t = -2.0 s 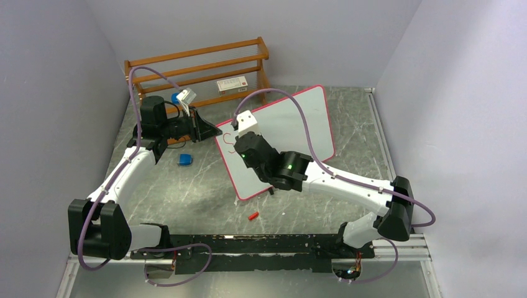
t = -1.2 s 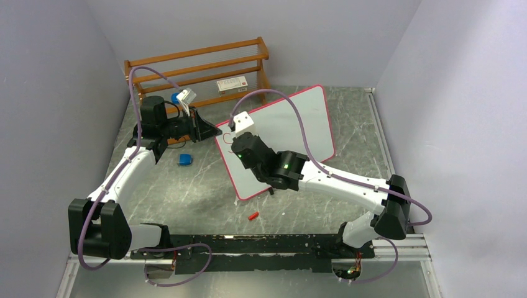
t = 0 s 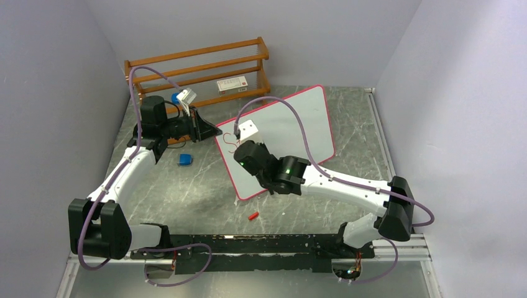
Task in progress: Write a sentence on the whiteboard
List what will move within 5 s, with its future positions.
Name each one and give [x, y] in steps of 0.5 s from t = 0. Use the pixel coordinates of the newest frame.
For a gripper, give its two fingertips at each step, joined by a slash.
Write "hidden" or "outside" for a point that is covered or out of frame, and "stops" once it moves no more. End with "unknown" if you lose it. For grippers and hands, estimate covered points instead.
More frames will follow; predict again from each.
robot's right gripper: [252, 155]/[254, 154] [255, 149]/[257, 148] [255, 147]/[257, 146] [255, 146]/[257, 145] [253, 145]/[255, 145] [253, 144]/[255, 143] [254, 145]/[256, 145] [256, 150]/[258, 150] [257, 152]/[259, 151] [256, 149]/[257, 148] [255, 144]/[257, 143]

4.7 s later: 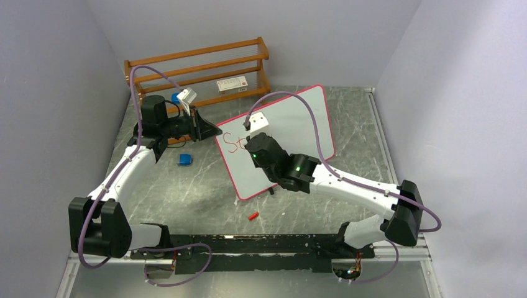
white marker with red tip: [250, 144] [252, 142] [256, 140] [260, 139] [260, 138] [259, 138] [259, 138] [260, 141] hidden hidden hidden
robot's right gripper: [255, 146]/[257, 145] [256, 143]/[258, 142] [258, 142]/[260, 141] [261, 141]/[263, 140] [263, 141]/[265, 141] [262, 141]/[264, 140] [261, 142]/[263, 141] [262, 146]/[263, 146] [265, 148]/[267, 148] [268, 146]/[270, 146] [266, 142]/[268, 141]

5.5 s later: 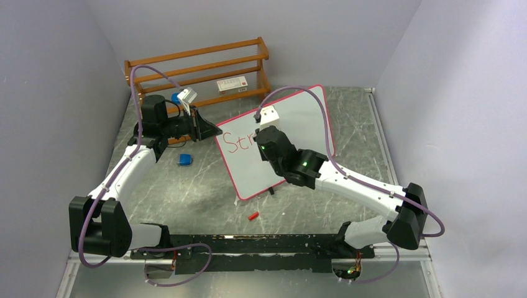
white marker with red tip: [259, 137] [261, 137] [268, 134] [269, 133] [268, 133] [269, 137] [271, 139] [270, 140] [270, 137] stops
robot's right gripper: [263, 140]/[265, 139] [262, 141]/[263, 140] [271, 136]/[273, 135] [269, 137]/[271, 136] [269, 137]/[270, 136] [270, 141]/[272, 141] [272, 146]/[274, 145] [272, 145]/[274, 144] [271, 142]/[273, 142] [270, 137]/[272, 137] [274, 135]/[276, 134]

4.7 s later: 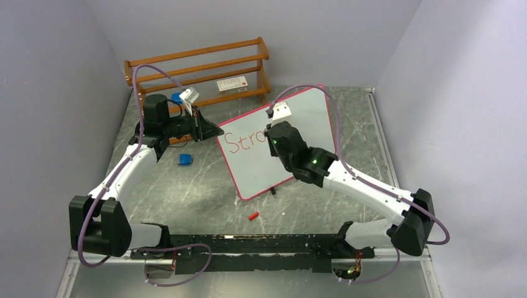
white marker with red tip: [271, 133] [273, 135] [275, 137] [276, 138] [281, 139] [285, 134] stops

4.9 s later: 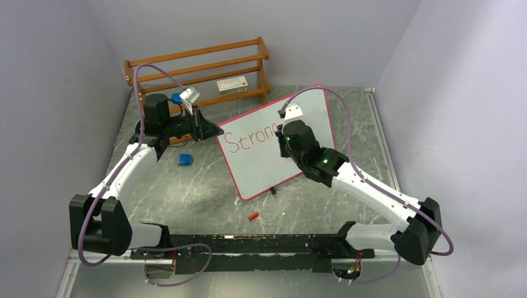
white marker with red tip: [282, 133] [283, 133] [283, 132] [283, 133] [284, 136] [285, 139] [284, 140] [287, 141] [295, 137] [298, 132] [294, 131]
robot's right gripper: [281, 139]/[282, 138] [283, 138]/[285, 137] [282, 135]/[284, 135] [282, 136]/[284, 136] [284, 141]/[285, 141] [284, 145]/[286, 145] [283, 147]/[284, 147] [282, 145]/[284, 144] [292, 138]/[294, 137] [294, 134]/[296, 133] [291, 132]/[292, 131]

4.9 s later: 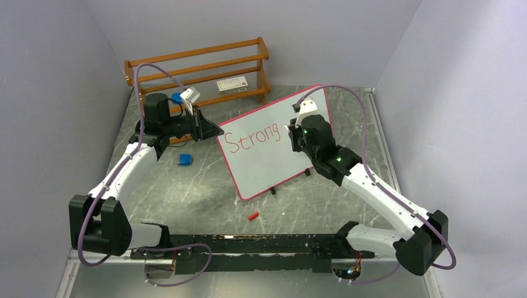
white marker with red tip: [294, 131] [293, 129] [296, 127] [296, 126] [295, 126] [294, 128] [296, 130] [297, 130] [298, 125] [297, 120] [297, 121]
robot's right gripper: [291, 132]/[293, 132] [290, 130]/[292, 130] [294, 128]/[296, 128] [293, 127]/[295, 126] [292, 126]/[294, 126] [292, 130]/[294, 129] [294, 133]/[295, 133] [295, 132]/[297, 132] [296, 126]/[298, 126] [294, 121]/[296, 121] [294, 121]/[296, 120]

